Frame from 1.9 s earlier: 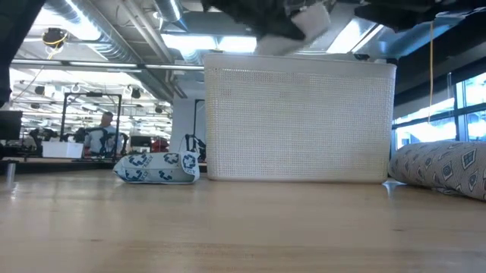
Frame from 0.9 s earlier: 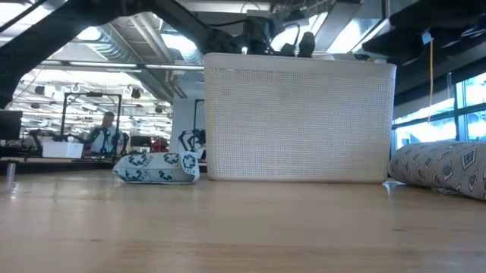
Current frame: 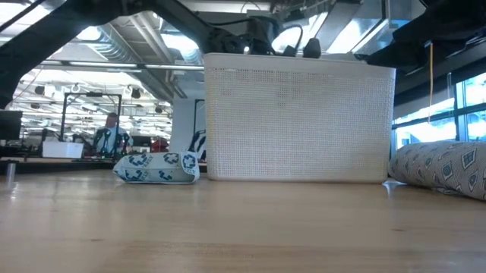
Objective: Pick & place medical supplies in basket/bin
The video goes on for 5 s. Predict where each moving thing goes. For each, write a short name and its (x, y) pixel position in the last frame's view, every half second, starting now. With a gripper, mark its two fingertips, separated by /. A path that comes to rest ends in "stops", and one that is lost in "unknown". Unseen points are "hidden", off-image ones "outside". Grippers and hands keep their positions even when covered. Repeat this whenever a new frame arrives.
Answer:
white bandage pack with blue logos: (158, 168) (158, 168) (158, 168) (158, 168) (158, 168) (158, 168) (158, 168) (158, 168) (157, 168) (141, 171) (128, 173)
robot's left gripper: (325, 89)/(332, 81) (321, 104)/(329, 96) (319, 109)/(332, 97) (321, 98)/(333, 80) (314, 5)/outside (231, 18)/(238, 3) (180, 75)/(177, 64) (174, 130)/(172, 124) (159, 155)/(161, 154) (150, 153)/(146, 140) (125, 124)/(97, 91)
robot's right gripper: (396, 19)/(370, 49) (396, 19)/(370, 50) (396, 19)/(370, 50) (396, 20)/(370, 51) (397, 23)/(371, 54) (397, 23)/(372, 54) (396, 23)/(373, 57) (392, 9)/(369, 47) outside/(360, 31) (348, 15)/(340, 68) (278, 57)/(293, 113)

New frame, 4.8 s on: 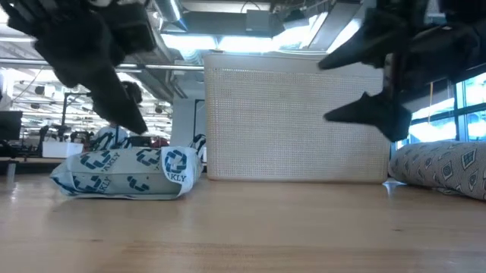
white bandage pack with blue logos: (128, 173) (128, 173) (128, 173) (134, 173) (141, 174) (132, 175) (143, 181) (170, 180) (197, 179) (207, 176) (206, 174)
robot's left gripper: (142, 131)/(124, 105) (84, 163)/(71, 160) (96, 171)/(86, 178) (124, 167)/(111, 170) (125, 187)/(114, 194) (126, 185)/(115, 190) (124, 186)/(112, 192) (120, 188)/(108, 193) (121, 188)/(111, 192) (137, 182)/(129, 180) (149, 186)/(140, 186)
robot's right gripper: (317, 49)/(324, 104) (231, 82)/(256, 136) (190, 107)/(218, 155) (162, 121)/(191, 169) (151, 139)/(189, 185) (162, 147)/(205, 193) (174, 154)/(223, 204) (199, 140)/(242, 176) (211, 145)/(255, 179) (194, 140)/(235, 177) (186, 131)/(218, 166)

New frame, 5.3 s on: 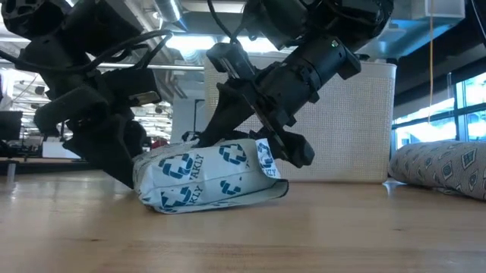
white bandage pack with blue logos: (207, 175) (179, 162) (182, 175) (169, 170) (158, 135) (224, 30) (273, 12) (286, 37) (277, 64) hidden hidden
robot's left gripper: (150, 185)/(140, 186) (142, 131)/(122, 113) (162, 57)/(142, 28) (157, 62)/(138, 34) (149, 68)/(124, 39) (101, 7)/outside outside (117, 8)/outside (115, 15)/outside (112, 20)/outside (127, 30)/outside
robot's right gripper: (190, 134)/(213, 160) (185, 121)/(203, 146) (189, 131)/(199, 145) (191, 132)/(192, 133) (172, 69)/(172, 69) outside outside (292, 8)/(292, 8) (269, 35)/(269, 35) (275, 48)/(275, 48) (269, 51)/(269, 51)

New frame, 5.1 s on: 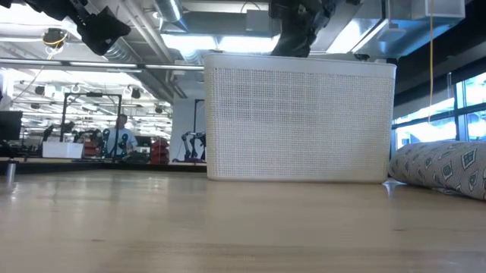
robot's left gripper: (128, 31)/outside (129, 30)/outside (129, 30)/outside (129, 30)/outside (135, 25)/outside (126, 24)/(116, 4) (124, 45)/(114, 26) (131, 63)/(125, 48) (136, 77)/(129, 61) (137, 78)/(130, 61) (138, 76)/(131, 65)
robot's right gripper: (270, 53)/(270, 53) (264, 79)/(264, 79) (265, 85)/(265, 86) (266, 84)/(267, 88) (284, 23)/(286, 31) (353, 5)/(349, 18) (400, 19)/(390, 32) (417, 42)/(405, 54) (413, 35)/(401, 45) (407, 40)/(397, 47) (407, 40)/(397, 47)

